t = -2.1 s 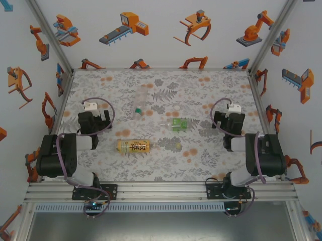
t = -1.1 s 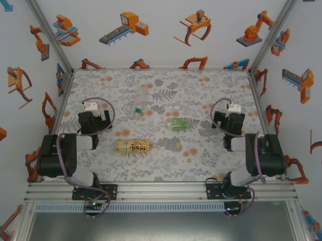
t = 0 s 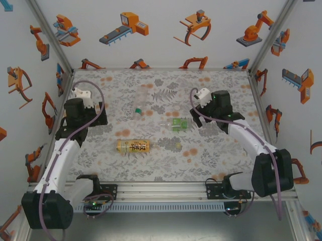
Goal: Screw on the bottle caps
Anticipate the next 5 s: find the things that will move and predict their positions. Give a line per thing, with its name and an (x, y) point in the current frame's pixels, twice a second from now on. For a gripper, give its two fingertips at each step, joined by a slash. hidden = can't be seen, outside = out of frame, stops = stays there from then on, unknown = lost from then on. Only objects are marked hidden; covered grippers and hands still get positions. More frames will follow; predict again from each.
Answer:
clear bottle with green label: (177, 125) (177, 125) (177, 125) (176, 125) (176, 126) (176, 127) (174, 117) (171, 108) (167, 101) (161, 98) (157, 100)
robot's left gripper: (85, 109)/(104, 108) (85, 114)/(104, 113) (85, 114)/(104, 112) (87, 114)/(106, 112) (88, 114)/(107, 112) (89, 116)/(107, 114) (106, 107)/(121, 108) (131, 100)/(142, 108) (141, 93)/(149, 106) (156, 86)/(158, 104) (162, 93)/(161, 109)
robot's right gripper: (191, 112)/(204, 102) (177, 123)/(181, 110) (177, 130)/(177, 118) (177, 132)/(177, 121) (176, 131)/(176, 123) (176, 132)/(178, 124) (174, 127)/(178, 118) (171, 114)/(177, 107) (171, 103)/(175, 95) (164, 106)/(165, 97) (163, 108)/(162, 98)

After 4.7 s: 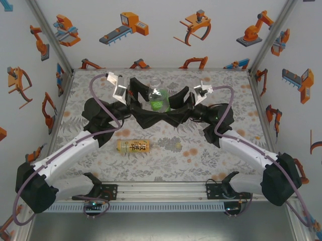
clear bottle with green label: (159, 98) (156, 101) (155, 103) (155, 104) (156, 101) (157, 100) (155, 101) (150, 103) (148, 103) (146, 106) (139, 110)
robot's left gripper: (160, 89)/(161, 107) (162, 94)/(161, 108) (161, 96)/(161, 107) (162, 96)/(162, 107) (163, 94)/(162, 108) (164, 96)/(163, 107) (163, 98)/(163, 109) (154, 101)/(158, 111) (151, 100)/(156, 109) (150, 103)/(155, 111) (141, 108)/(147, 116)
robot's right gripper: (164, 106)/(164, 95) (161, 111)/(160, 100) (160, 111)/(159, 101) (160, 116)/(160, 104) (160, 113)/(160, 103) (161, 113)/(161, 102) (162, 115)/(163, 100) (164, 123)/(169, 110) (165, 125)/(173, 116) (173, 122)/(185, 120) (173, 107)/(185, 108)

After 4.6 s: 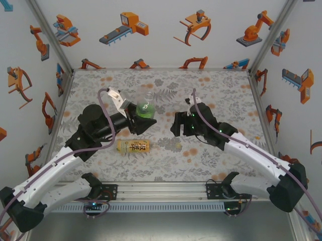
clear bottle with green label: (146, 107) (139, 111) (137, 113) (139, 113) (140, 113) (140, 113) (140, 113) (141, 110) stops
white bottle cap: (177, 107) (177, 107) (177, 107) (177, 107) (177, 107) (178, 107) (184, 117) (193, 132) (194, 136) stops
robot's left gripper: (148, 105)/(153, 113) (140, 109)/(145, 116) (138, 112)/(143, 119) (141, 111)/(146, 118) (142, 113)/(147, 119) (142, 113)/(147, 119) (142, 113)/(147, 119) (142, 112)/(148, 117) (141, 109)/(147, 115) (143, 110)/(149, 116) (143, 111)/(149, 116)
robot's right gripper: (173, 120)/(185, 119) (173, 104)/(185, 104) (171, 99)/(182, 100) (174, 103)/(183, 103) (174, 101)/(182, 101) (174, 100)/(181, 100) (180, 109)/(186, 109) (191, 126)/(198, 126) (190, 128)/(199, 129) stops

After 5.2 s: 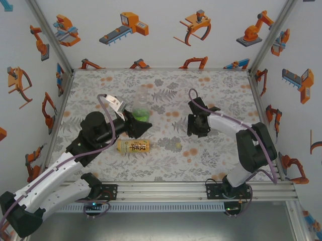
white bottle cap: (194, 137) (194, 138) (189, 137) (185, 135) stops
robot's right gripper: (190, 128)/(198, 129) (191, 130)/(198, 131) (189, 129)/(193, 129) (187, 125)/(190, 127) (192, 127)/(194, 128) (186, 125)/(188, 127) (190, 125)/(192, 128) (190, 124)/(191, 126) (189, 126)/(190, 129) (197, 127)/(201, 131) (188, 122)/(198, 125)

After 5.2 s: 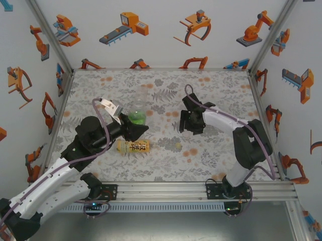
clear bottle with green label: (137, 114) (137, 114) (136, 114) (136, 114) (135, 114) (135, 114) (141, 121) (146, 130) (145, 139) (146, 145) (146, 147)
white bottle cap: (186, 134) (186, 134) (186, 134) (186, 134) (186, 134) (186, 134) (182, 129) (178, 124) hidden (163, 139) (163, 140)
robot's left gripper: (138, 113)/(145, 119) (137, 114)/(143, 119) (137, 114)/(144, 119) (137, 114)/(143, 120) (136, 114)/(143, 120) (136, 114)/(143, 120) (142, 119)/(148, 127) (148, 127)/(151, 137) (147, 135)/(149, 145) (149, 139)/(150, 151) (149, 141)/(149, 153)
robot's right gripper: (183, 124)/(194, 126) (182, 126)/(191, 127) (183, 127)/(191, 128) (182, 127)/(190, 127) (182, 127)/(190, 127) (182, 127)/(189, 127) (183, 122)/(190, 122) (175, 113)/(182, 111) (166, 124)/(168, 118) (160, 136)/(160, 127) (159, 138)/(159, 130)

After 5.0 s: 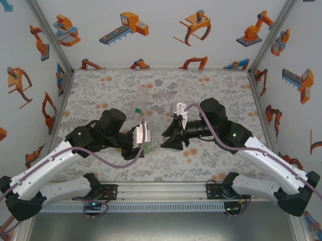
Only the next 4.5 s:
clear bottle with green label: (146, 147) (146, 146) (137, 138) (132, 132) (130, 128) (128, 127) (125, 127) (119, 130) (118, 131) (117, 133)
white bottle cap: (163, 140) (165, 139) (175, 130) hidden (194, 136) (194, 136) (194, 137) hidden hidden hidden
robot's left gripper: (149, 141)/(149, 153) (148, 139)/(149, 150) (140, 134)/(143, 146) (135, 127)/(140, 138) (130, 123)/(136, 133) (128, 122)/(135, 132) (123, 121)/(131, 131) (120, 123)/(127, 133) (119, 125)/(126, 135) (118, 125)/(126, 135)
robot's right gripper: (159, 138)/(159, 130) (161, 137)/(162, 128) (179, 118)/(185, 115) (190, 127)/(196, 127) (189, 130)/(196, 130) (187, 122)/(195, 123) (150, 112)/(158, 112) (135, 114)/(140, 114) (136, 116)/(141, 117) (137, 117)/(141, 118)

